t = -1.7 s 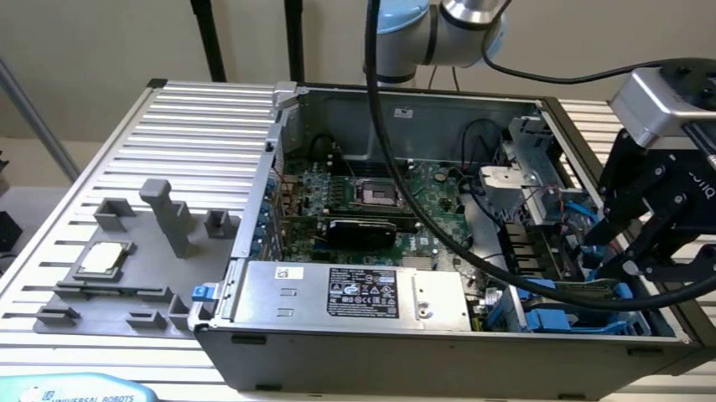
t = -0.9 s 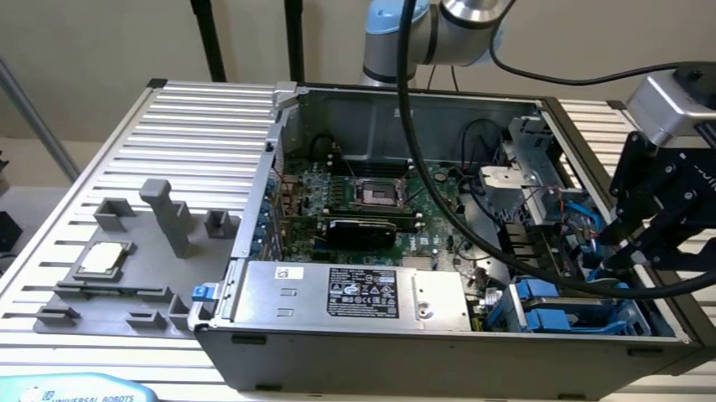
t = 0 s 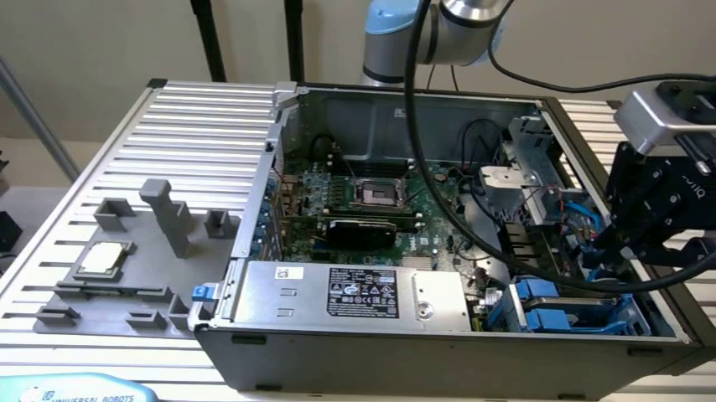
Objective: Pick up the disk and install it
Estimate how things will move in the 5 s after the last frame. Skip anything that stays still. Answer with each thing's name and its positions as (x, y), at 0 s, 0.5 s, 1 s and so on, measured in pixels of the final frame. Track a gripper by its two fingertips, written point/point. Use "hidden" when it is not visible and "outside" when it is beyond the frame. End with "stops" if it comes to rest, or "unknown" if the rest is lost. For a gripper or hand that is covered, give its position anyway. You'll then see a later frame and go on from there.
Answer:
gripper: (599, 250)/(605, 262) (595, 250)/(602, 264) (585, 245)/(597, 270) (586, 253)/(599, 279) (596, 268)/(610, 296) (607, 270)/(621, 298) stops

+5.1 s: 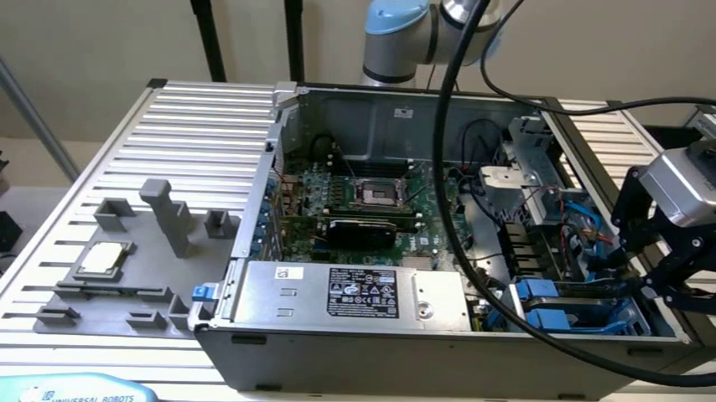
black drive cable connector: (595, 266) (597, 267) (598, 268) (597, 268) (586, 268) (579, 268) stops
gripper: (606, 268)/(623, 295) (611, 275)/(619, 288) (613, 279)/(617, 284) (611, 278)/(615, 284) (601, 276)/(604, 281) (586, 274)/(589, 280) (582, 274)/(586, 280) (584, 276)/(587, 281) (586, 278)/(588, 284) stops

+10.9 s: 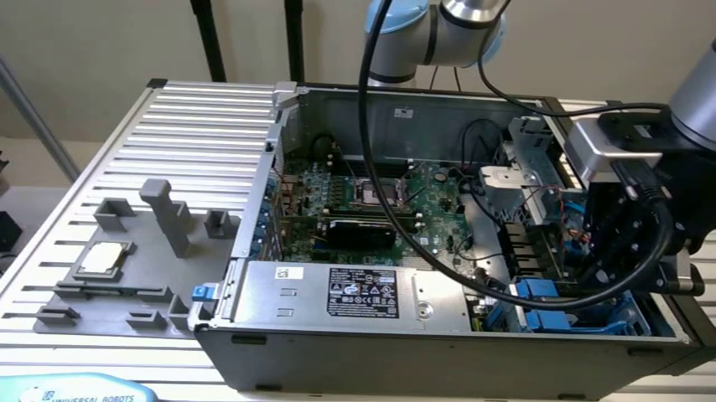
gripper: (582, 280)/(585, 286) (582, 279)/(585, 285) (584, 279)/(586, 285) (584, 280)/(586, 285) (584, 280)/(586, 286) (583, 281)/(585, 287) (582, 282)/(585, 287) (581, 282)/(584, 288) (585, 274)/(591, 287) (595, 264)/(601, 277) (605, 253)/(612, 266)

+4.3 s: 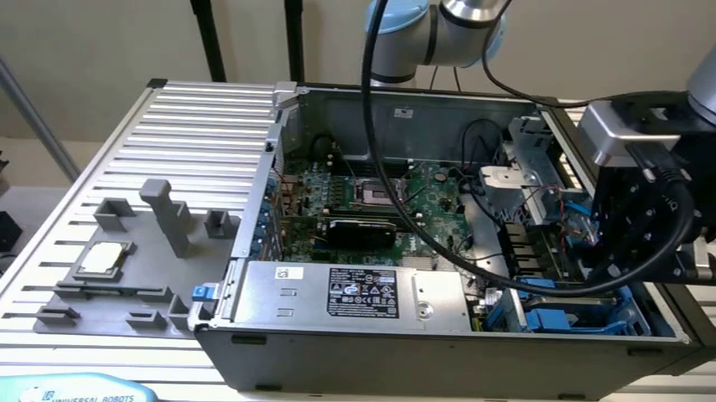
gripper: (590, 269)/(596, 282) (602, 256)/(609, 270) (605, 252)/(612, 265) (598, 251)/(605, 264) (592, 254)/(599, 267) (587, 257)/(593, 270) (584, 256)/(591, 269) (585, 256)/(591, 269) (585, 257)/(591, 269) (586, 260)/(588, 266) (578, 260)/(580, 265)

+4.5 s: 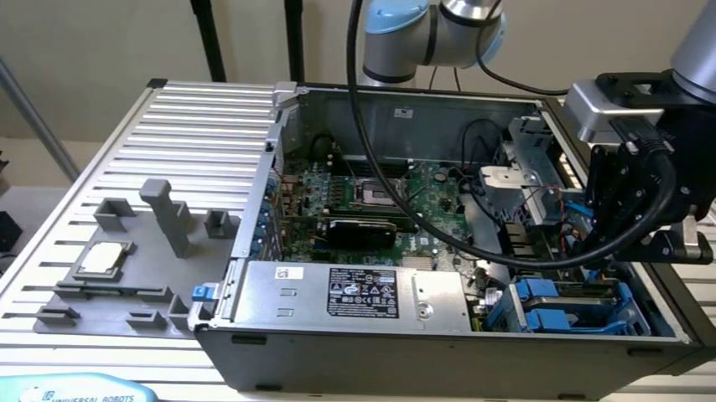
gripper: (586, 260)/(588, 266) (578, 260)/(580, 265) (572, 261)/(574, 267) (570, 265)/(573, 270) (569, 268)/(572, 274) (569, 270)/(572, 276) (570, 271)/(573, 277) (573, 272)/(575, 278) stops

